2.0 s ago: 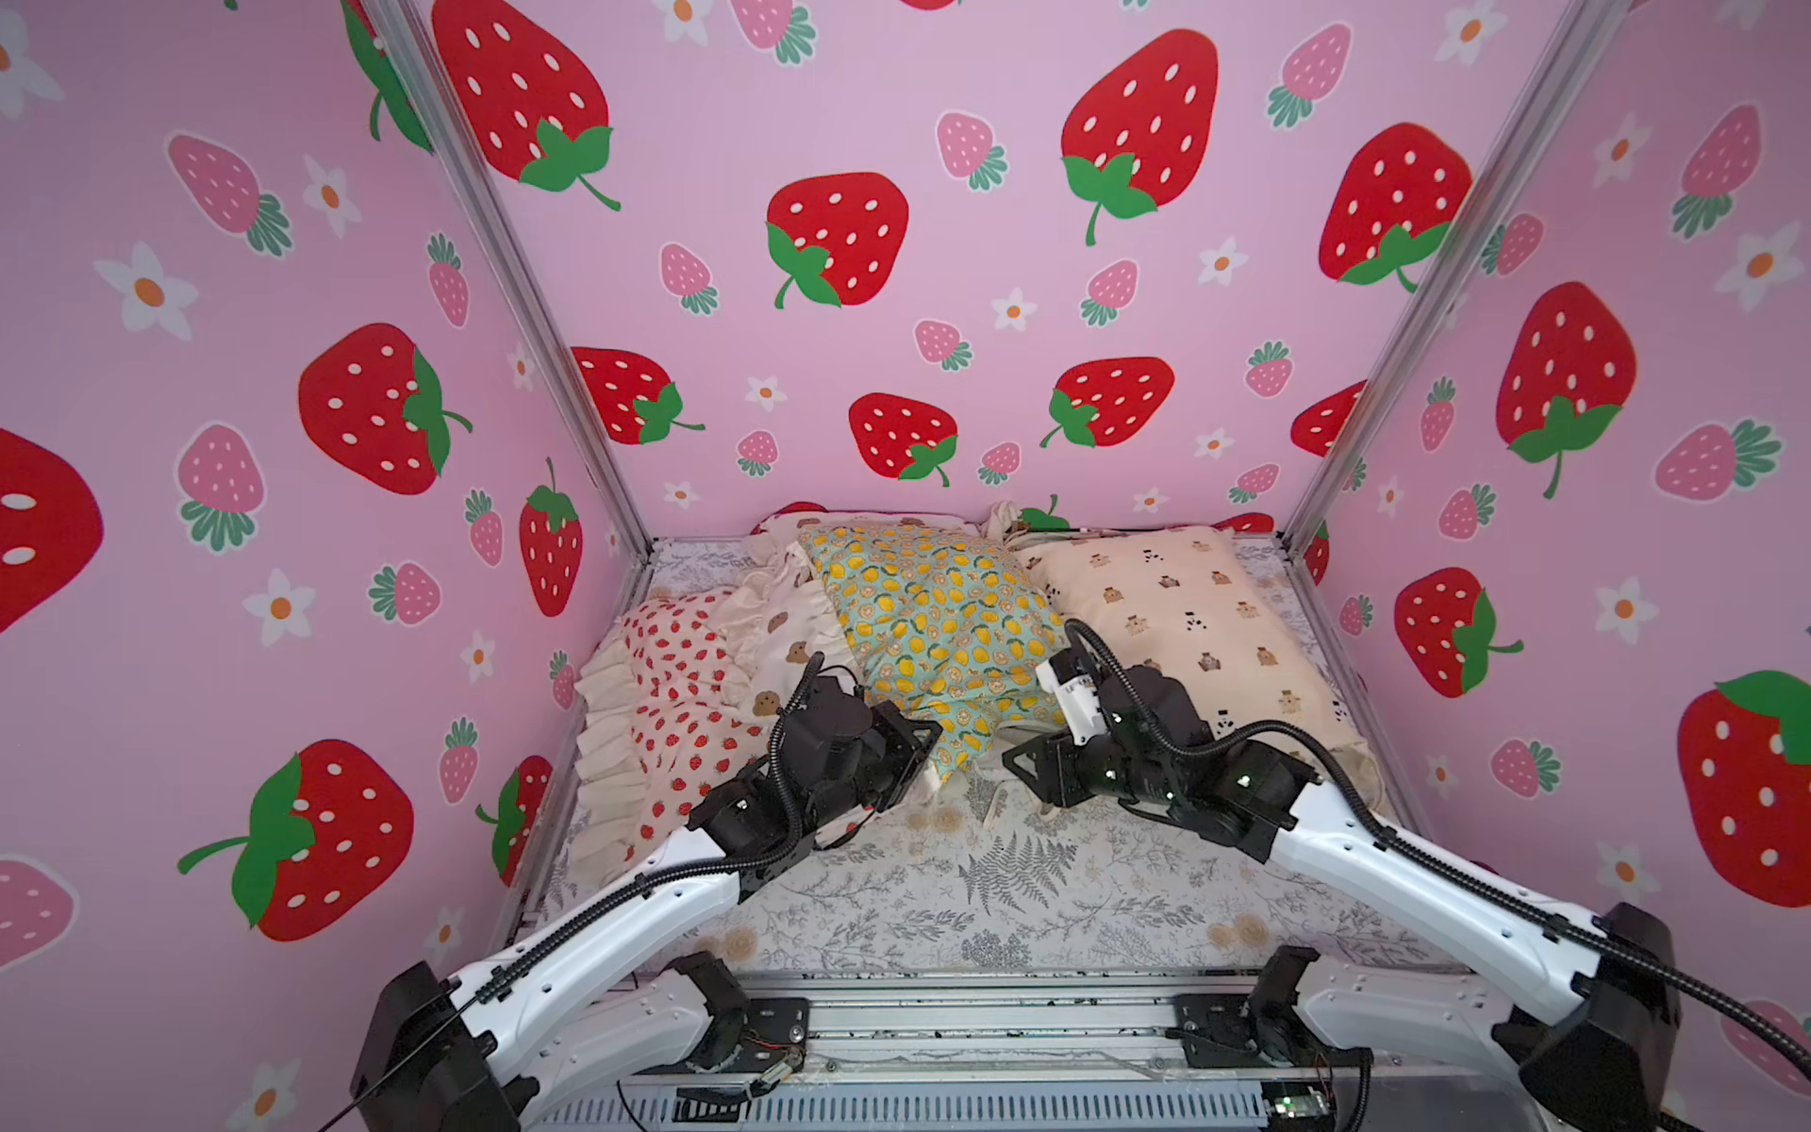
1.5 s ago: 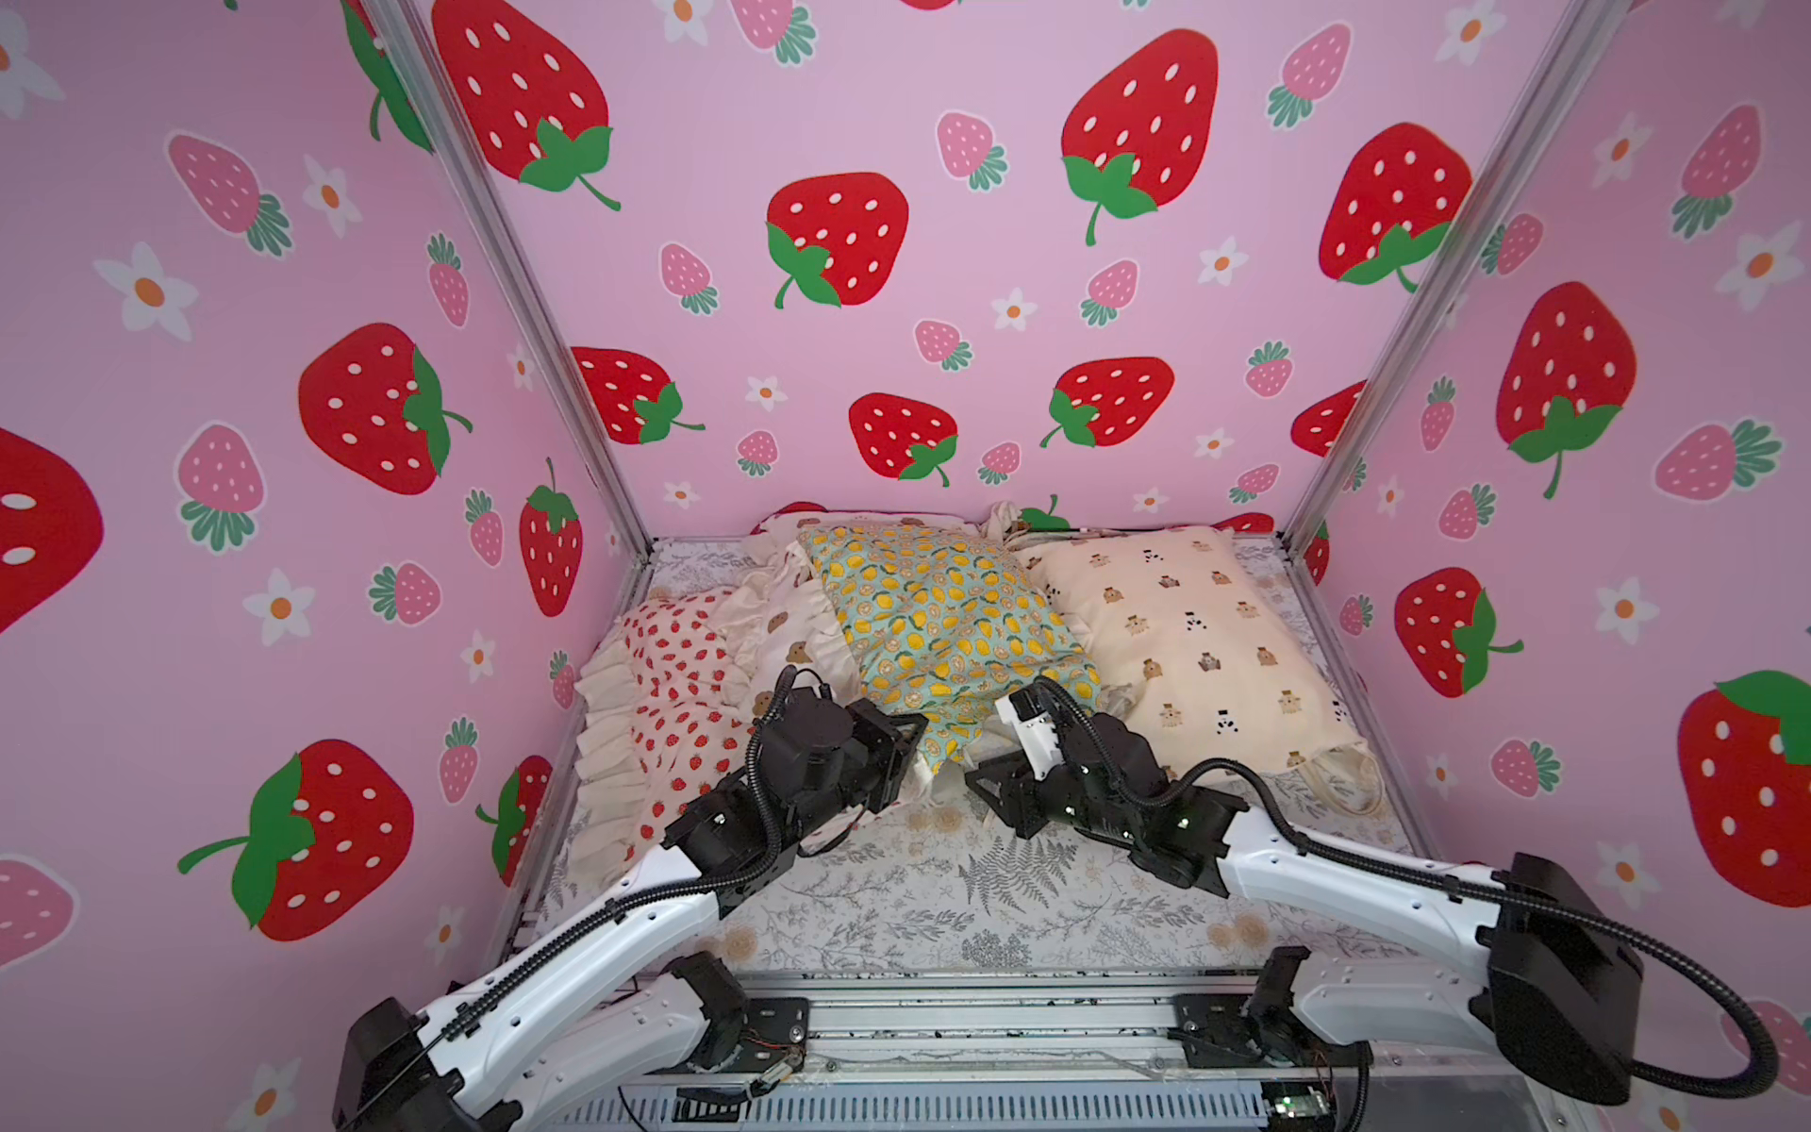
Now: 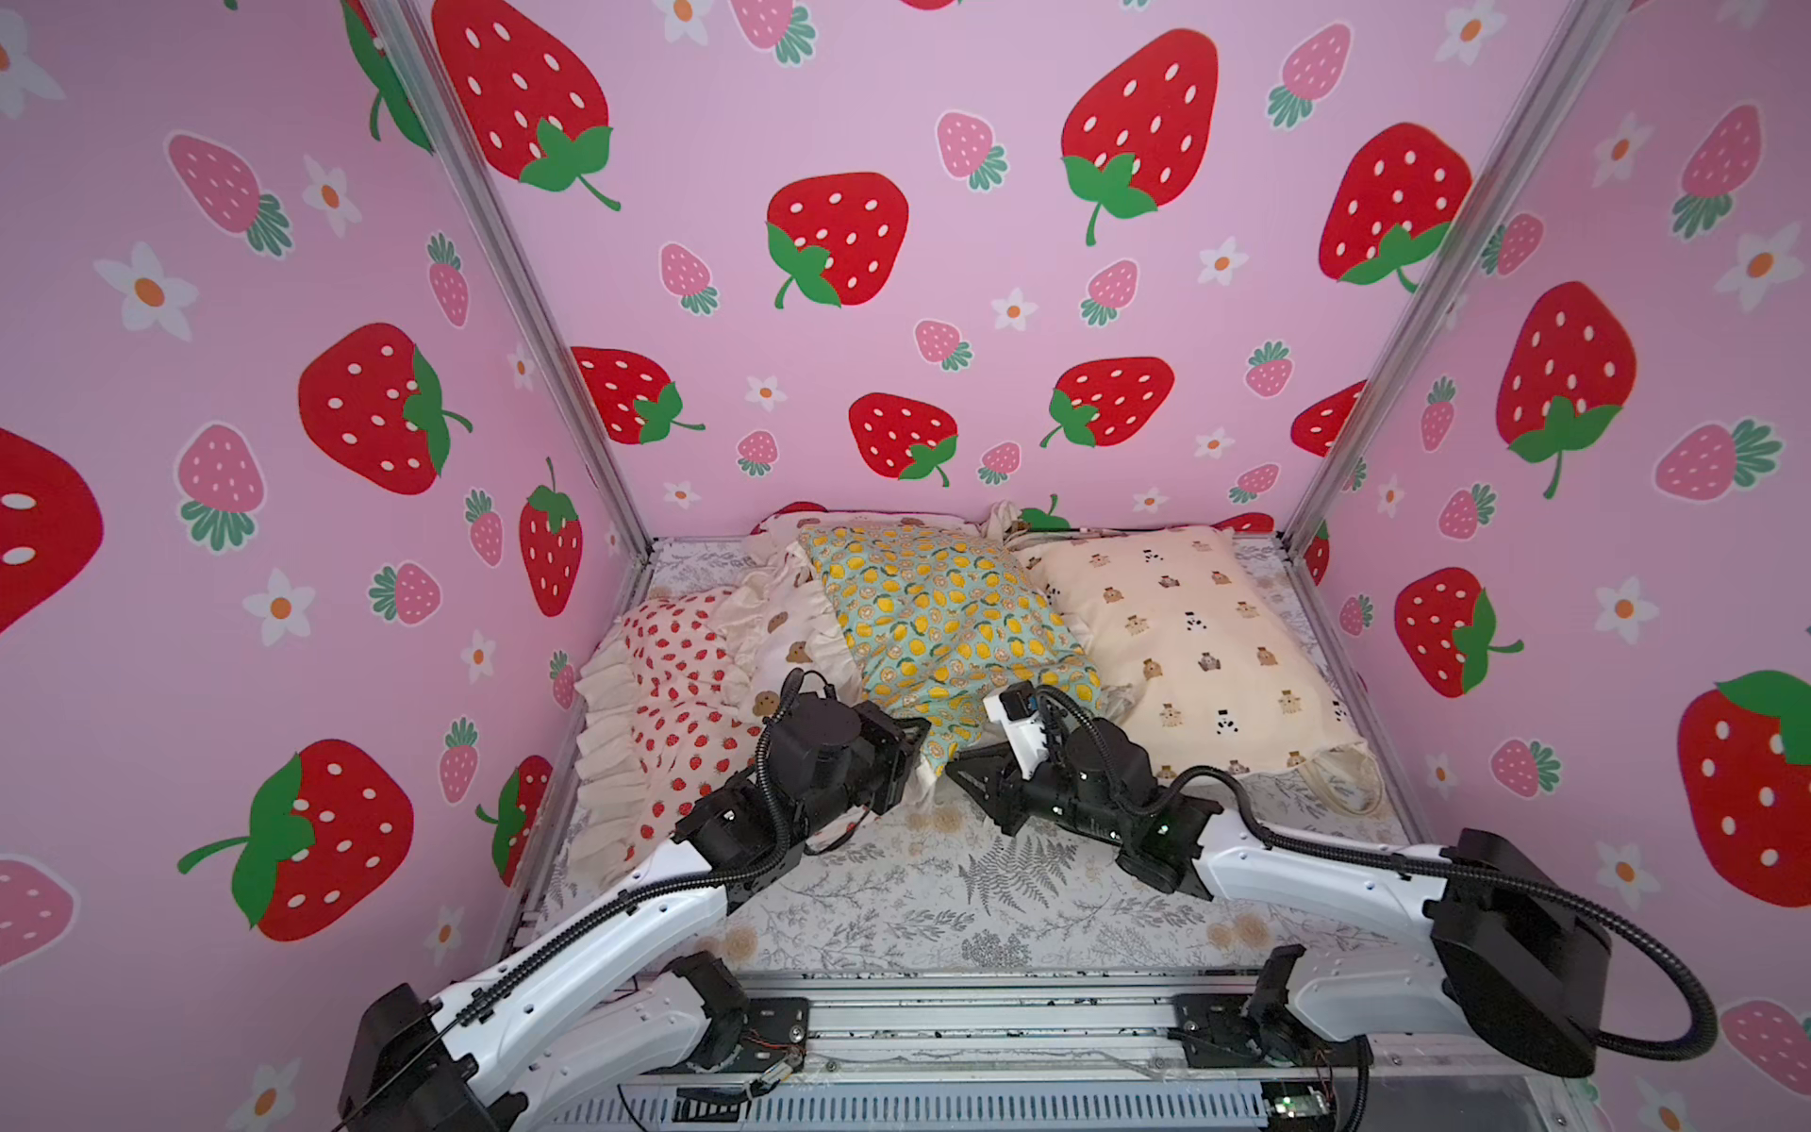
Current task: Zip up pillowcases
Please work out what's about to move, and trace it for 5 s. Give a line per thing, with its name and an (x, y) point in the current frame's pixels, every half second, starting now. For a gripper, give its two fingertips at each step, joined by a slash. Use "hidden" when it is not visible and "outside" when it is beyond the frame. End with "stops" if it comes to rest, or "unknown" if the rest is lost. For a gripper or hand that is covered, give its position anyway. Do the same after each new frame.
lemon print pillow: (940, 625) (940, 625) (937, 625) (929, 628) (917, 628) (912, 628) (904, 628) stops
left gripper: (931, 724)/(925, 733) (931, 724)/(925, 733) (928, 724)/(923, 733) (904, 717)/(899, 725) (863, 708)/(857, 717) (835, 677)/(829, 688) (806, 657)/(801, 666) stops
right gripper: (945, 764)/(954, 775) (947, 760)/(954, 769) (948, 756)/(954, 764) (953, 753)/(959, 761) (969, 761)/(975, 769) (992, 775)/(997, 784) (1021, 785)/(1027, 794) (1011, 794)/(1026, 813) (954, 789)/(971, 816) (933, 781)/(945, 809) (977, 726)/(982, 746)

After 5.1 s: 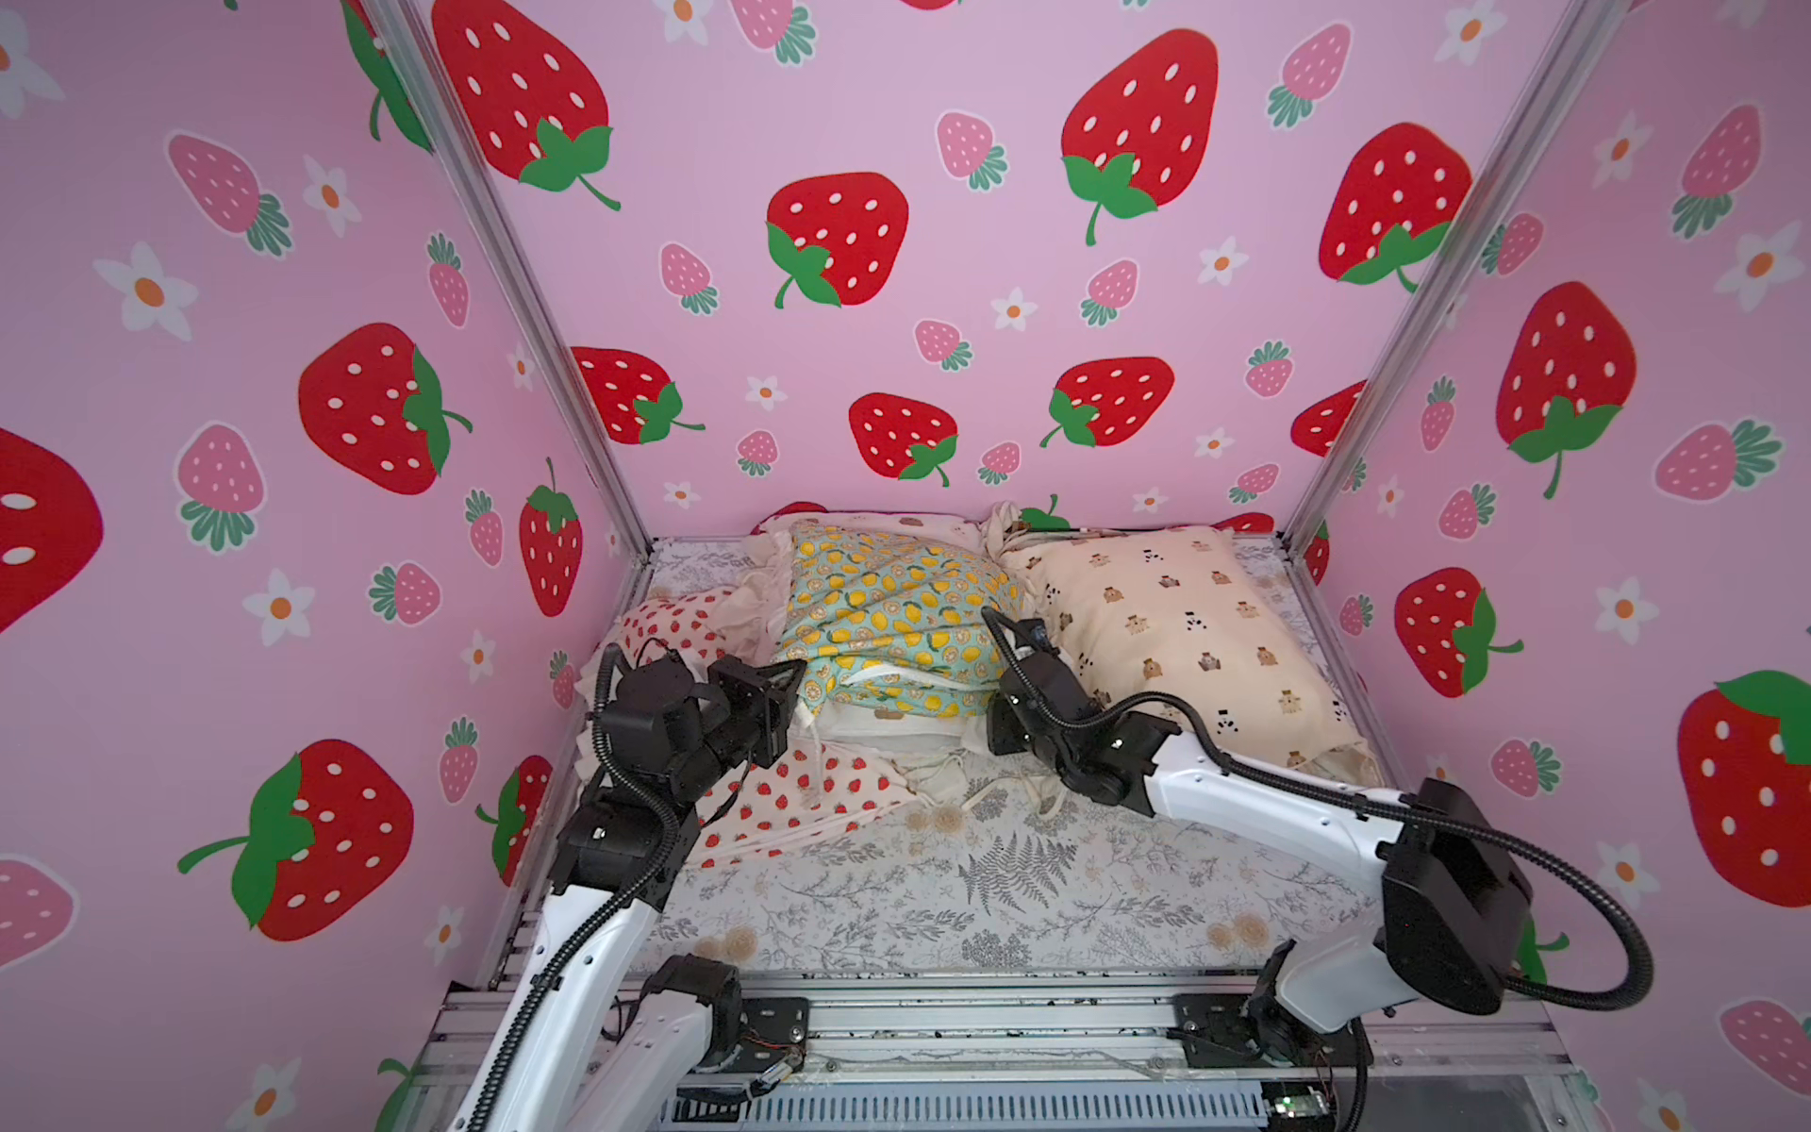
lemon print pillow: (894, 617) (976, 572) (1061, 604) (1111, 641) (1104, 653) (1114, 648) (1123, 642) (1123, 642) (1128, 631) stops
left gripper: (806, 662)/(801, 671) (962, 634)/(956, 642) (1035, 639)/(1029, 649) (1017, 637)/(1022, 665) (865, 661)/(868, 694) (784, 674)/(785, 706) (763, 685)/(750, 716) (773, 687)/(766, 702) (762, 633)/(756, 642) (764, 649)/(758, 660) (792, 688)/(787, 697)
right gripper: (993, 707)/(996, 724) (1140, 518)/(1135, 532) (1183, 587)/(1175, 612) (1188, 641)/(1179, 686) (1091, 690)/(1094, 741) (1029, 703)/(1038, 750) (1093, 669)/(1096, 715) (1085, 661)/(1088, 711) (1104, 637)/(1102, 685) (1084, 635)/(1084, 682) (1013, 665)/(1020, 710)

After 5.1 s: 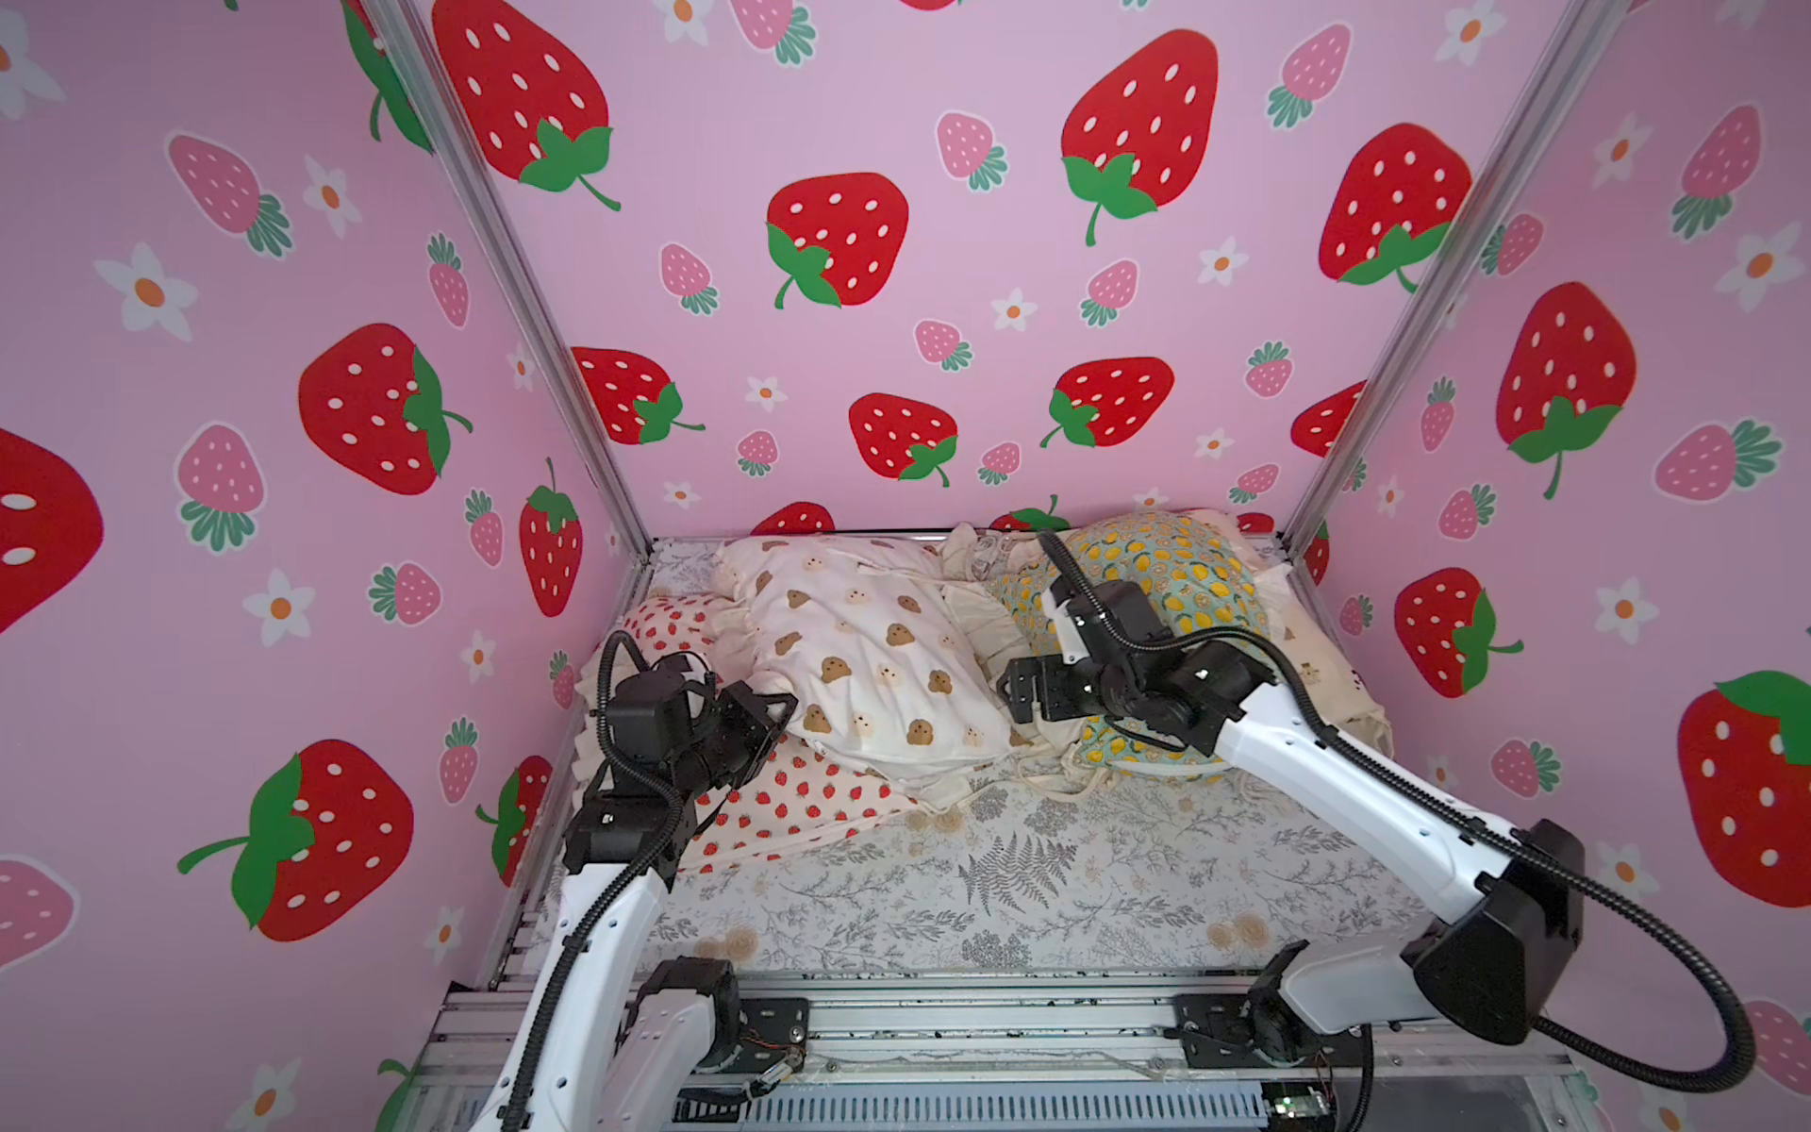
right gripper: (999, 671)/(1007, 716) (857, 744)/(877, 773) (815, 767)/(835, 792) (810, 771)/(826, 788) (806, 770)/(818, 781) stops

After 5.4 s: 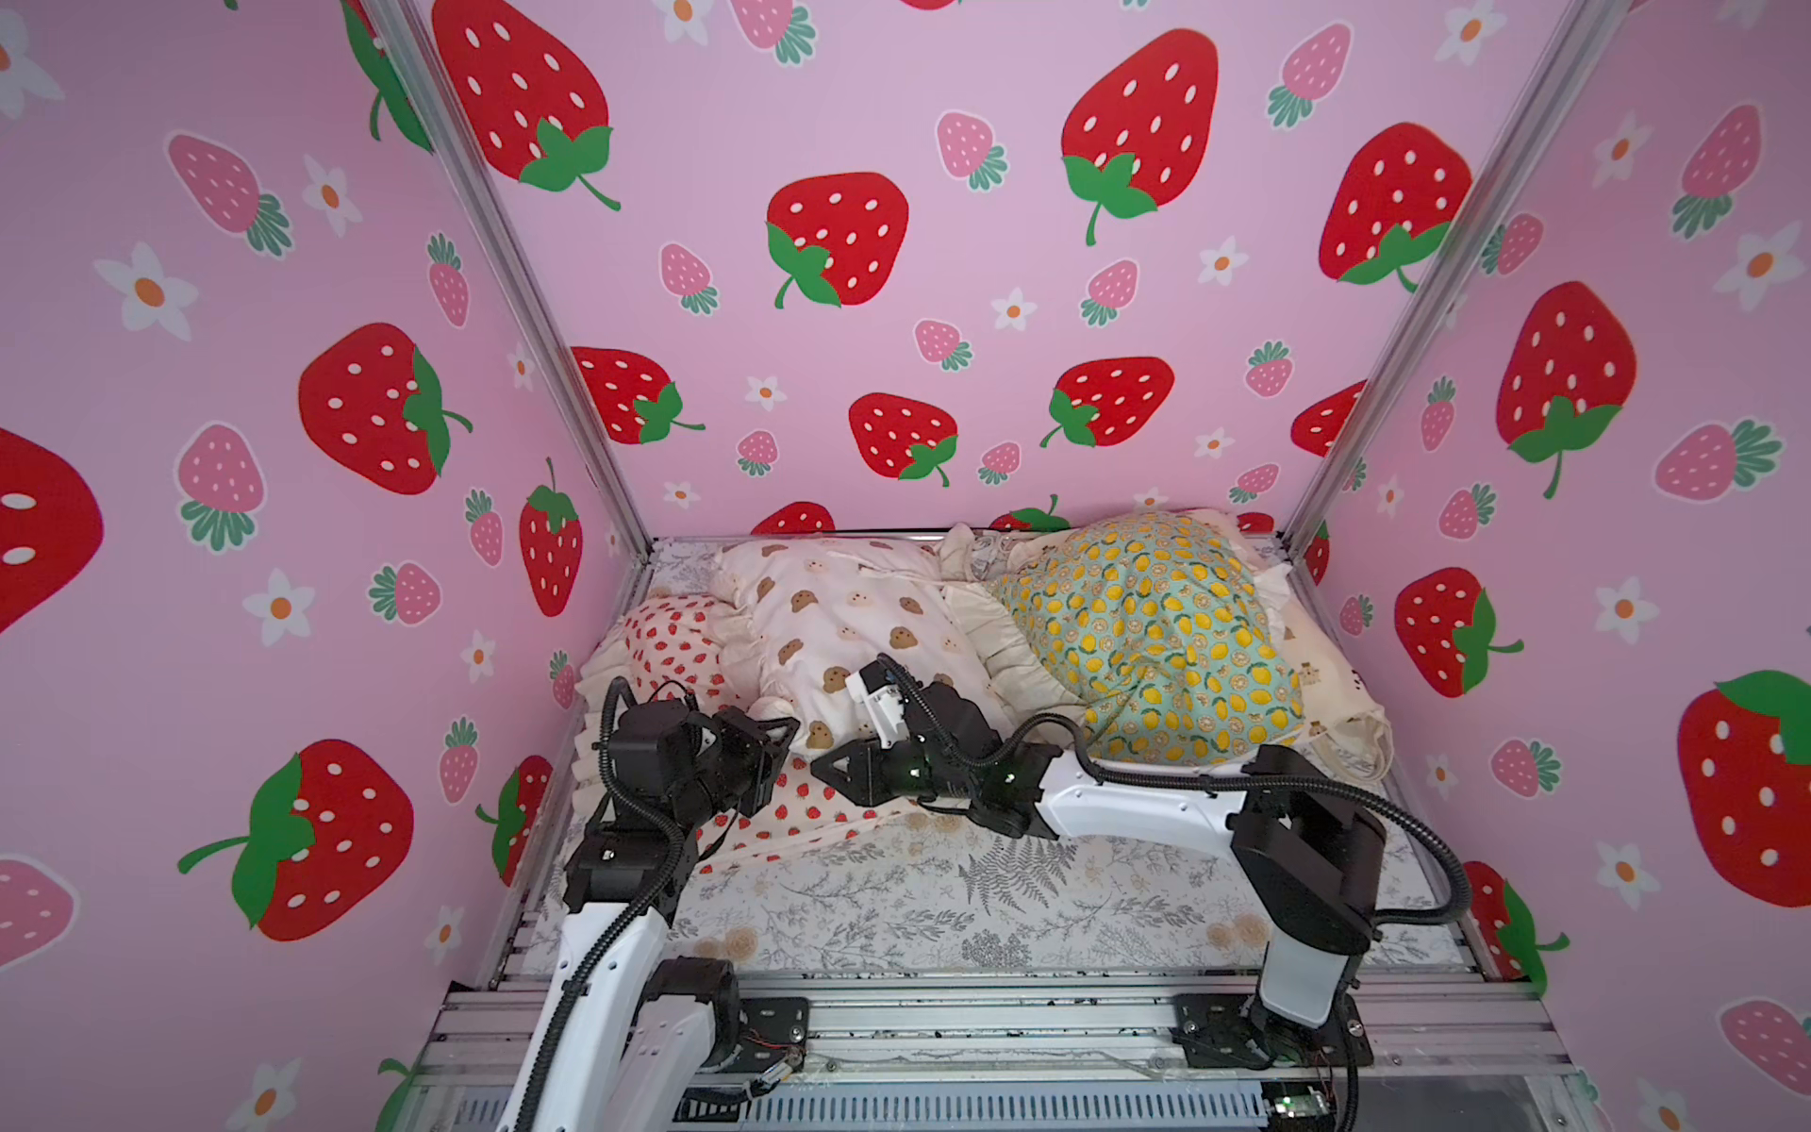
left gripper: (801, 722)/(795, 730) (801, 719)/(795, 727) (801, 721)/(795, 730) (801, 722)/(795, 730) (803, 722)/(797, 730) (797, 713)/(791, 722) (765, 675)/(759, 684) (727, 668)/(722, 679) (724, 674)/(719, 685) (806, 740)/(792, 765) (739, 750)/(727, 776)
right gripper: (809, 764)/(818, 773) (807, 759)/(812, 767) (806, 758)/(812, 767) (806, 756)/(812, 764) (816, 758)/(821, 766) (838, 773)/(844, 781) (893, 771)/(898, 779) (988, 756)/(990, 764) (1033, 727)/(1033, 739) (1033, 707)/(1029, 738) (925, 723)/(936, 754)

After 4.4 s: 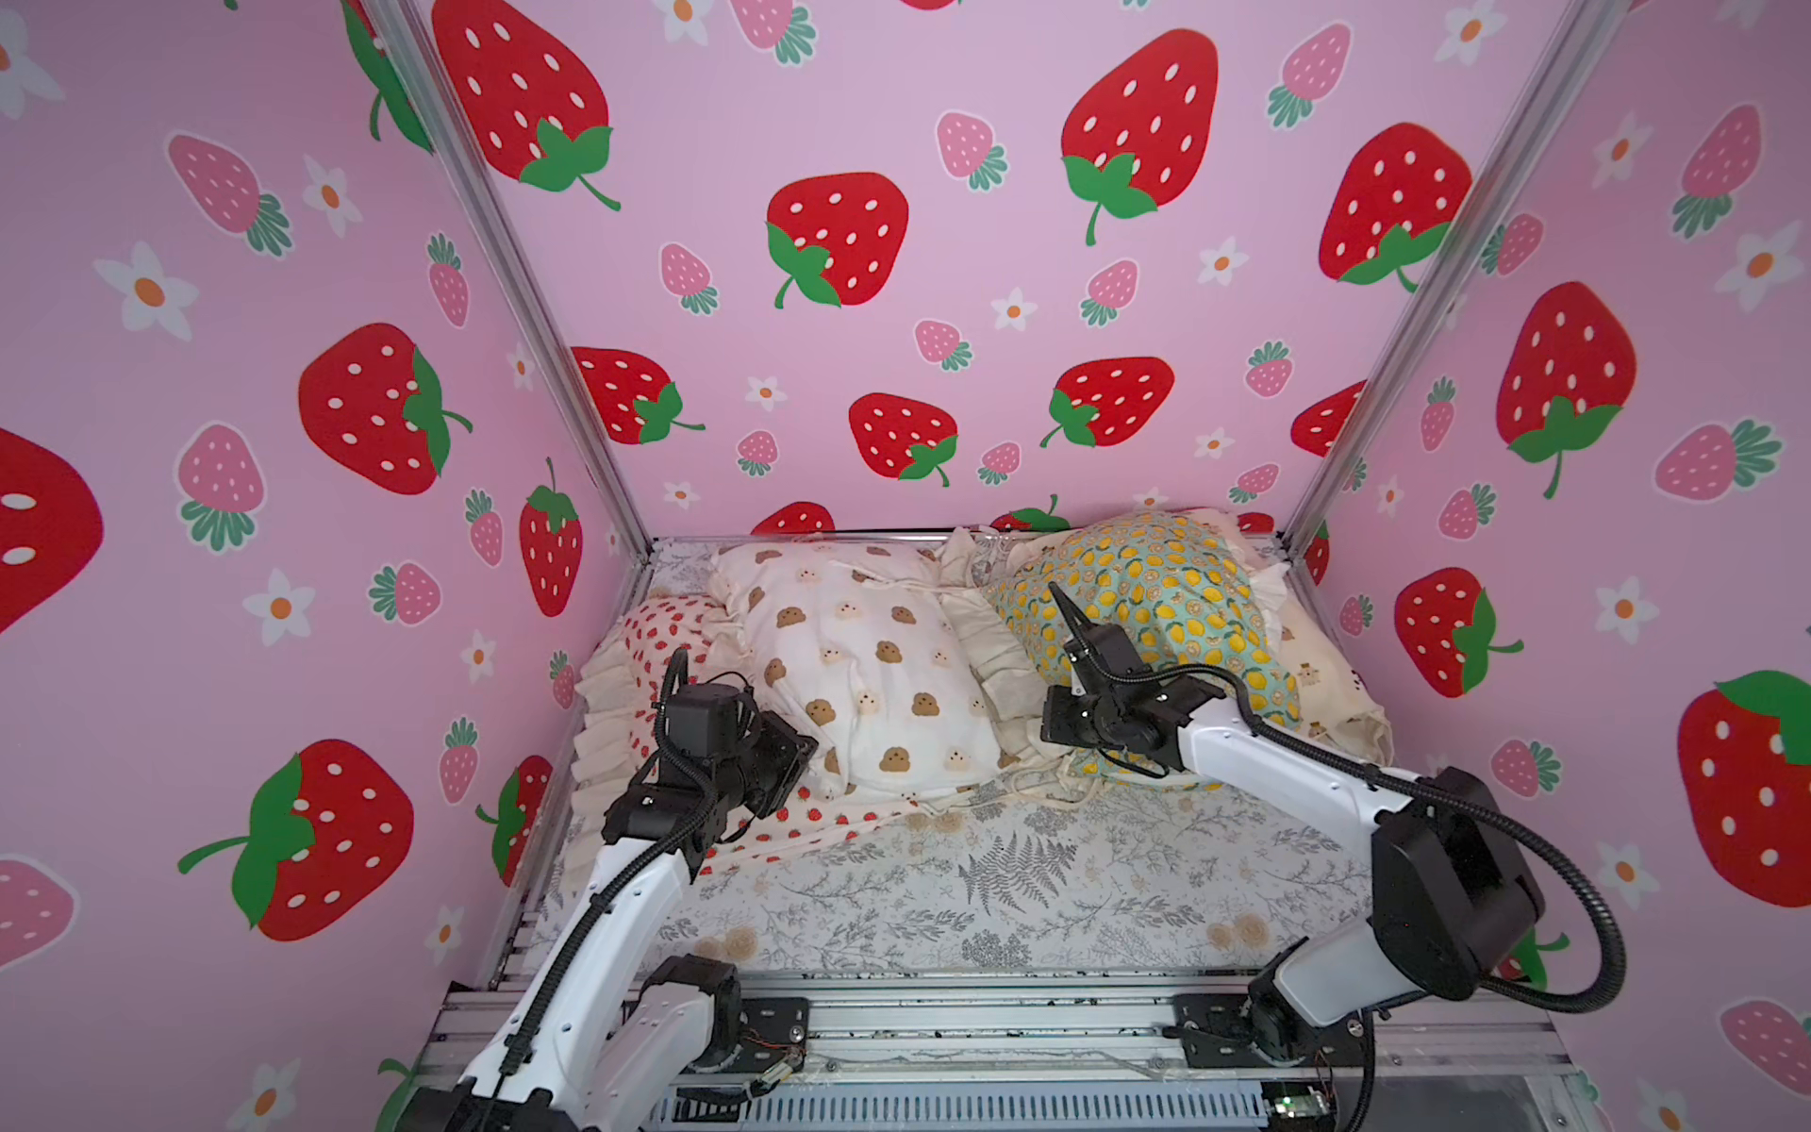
white pillow with brown bears: (863, 665) (855, 663) (852, 662) (859, 654) (863, 648) (863, 648) (861, 648) (857, 654) (863, 676) (875, 691) (878, 700)
red strawberry print pillow: (744, 736) (744, 736) (744, 736) (751, 734) (756, 733) (756, 731) (746, 710) (713, 696) (659, 668) (758, 547) (798, 519)
left gripper: (815, 739)/(801, 764) (748, 749)/(736, 774) (715, 773)/(703, 807) (710, 799)/(704, 865) (725, 811)/(720, 898) (735, 826)/(727, 884) (704, 779)/(700, 803) (639, 682)/(634, 693) (577, 526)/(572, 538) (729, 385)/(723, 396) (785, 362)/(780, 374)
right gripper: (1047, 705)/(1041, 736) (940, 721)/(948, 752) (907, 721)/(920, 753) (941, 692)/(949, 730) (957, 674)/(965, 716) (959, 676)/(967, 721) (957, 676)/(963, 722) (959, 676)/(965, 722) (973, 668)/(982, 716) (1000, 654)/(1006, 702) (976, 663)/(1001, 709)

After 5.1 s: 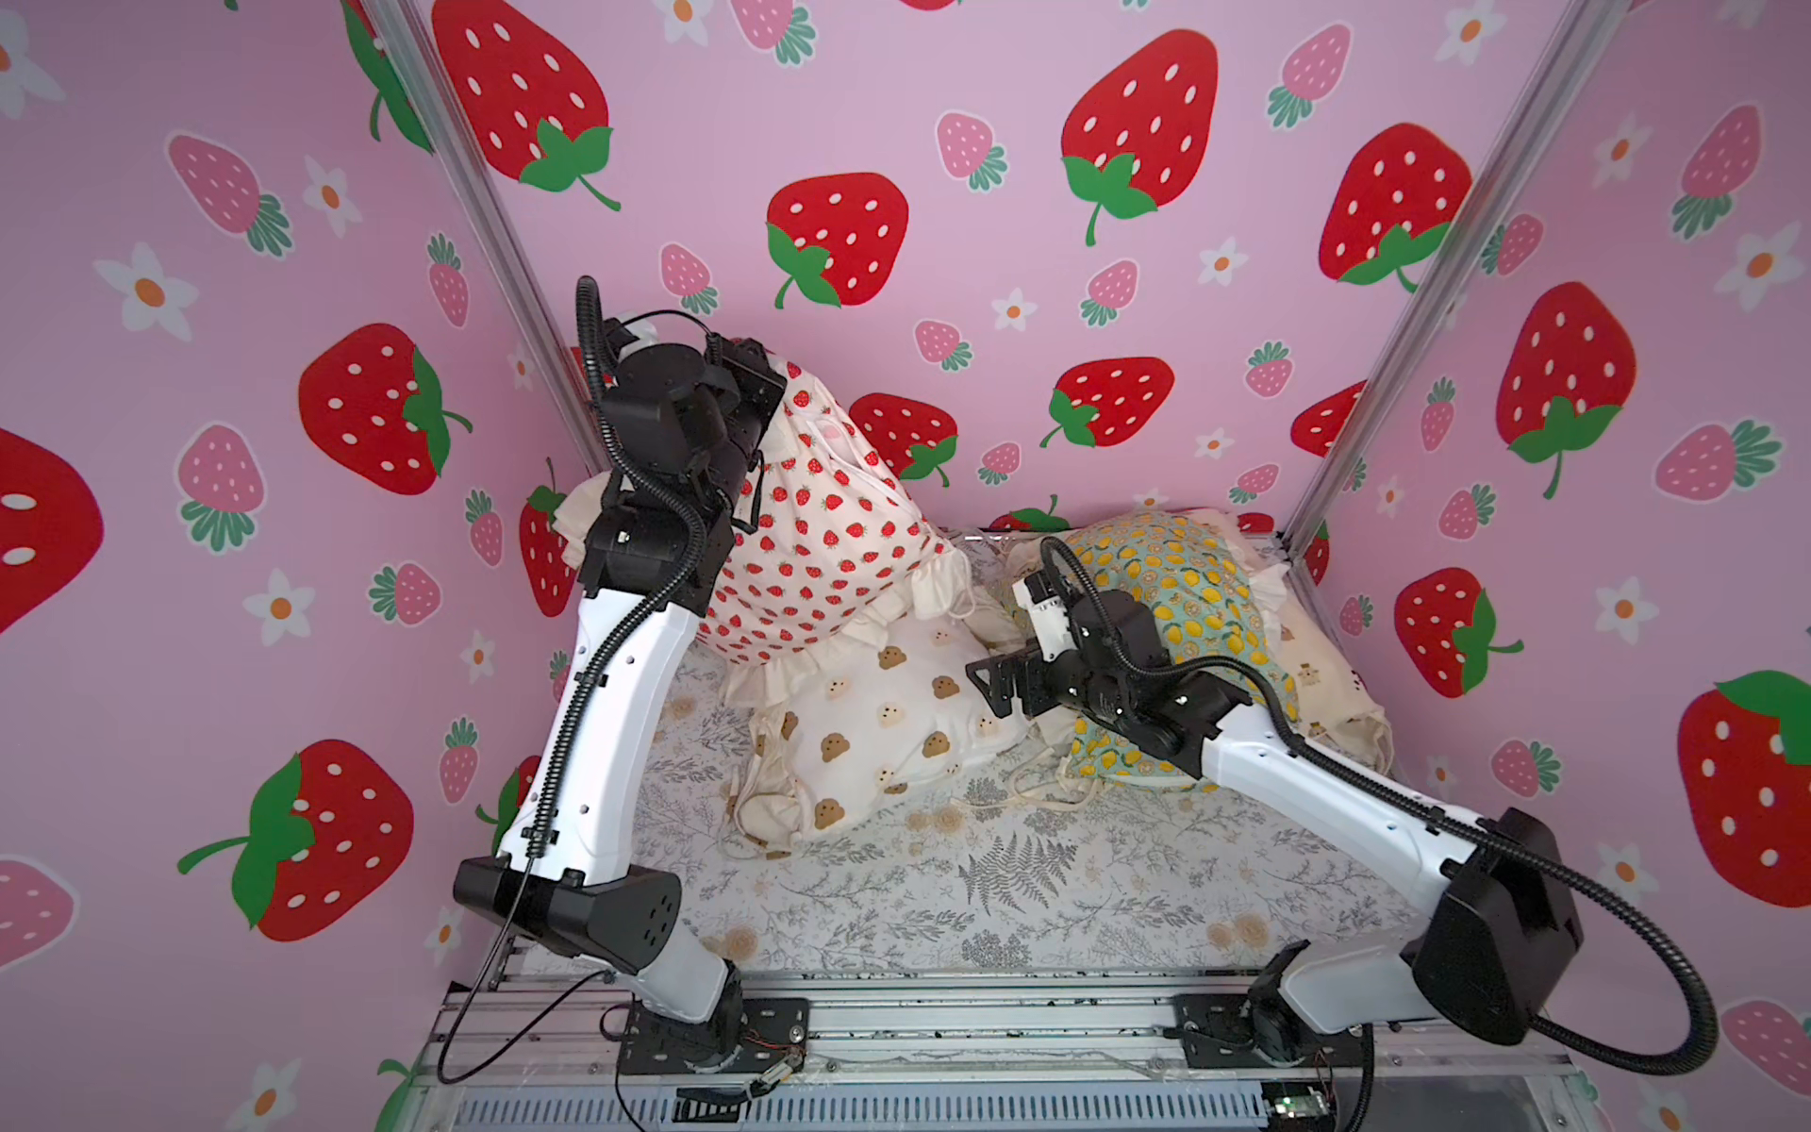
red strawberry print pillow: (798, 526) (793, 536) (770, 541) (750, 543) (818, 490) (900, 577) (923, 645) (934, 659) stops
left gripper: (784, 374)/(778, 385) (774, 390)/(771, 401) (758, 413)/(756, 424) (741, 430)/(739, 441) (775, 317)/(775, 331) (860, 538)/(855, 549) (874, 671)/(869, 679) (870, 712)/(863, 725) (860, 764)/(849, 787) (843, 766)/(838, 785) (843, 762)/(838, 775)
right gripper: (965, 668)/(996, 713) (925, 602)/(968, 649) (863, 606)/(914, 648) (860, 580)/(880, 600) (976, 439)/(976, 456) (1010, 569)/(1019, 589) (1027, 674)/(1041, 696) (1019, 707)/(1041, 752) (1022, 662)/(1027, 707) (990, 702)/(1003, 746) (931, 773)/(952, 813)

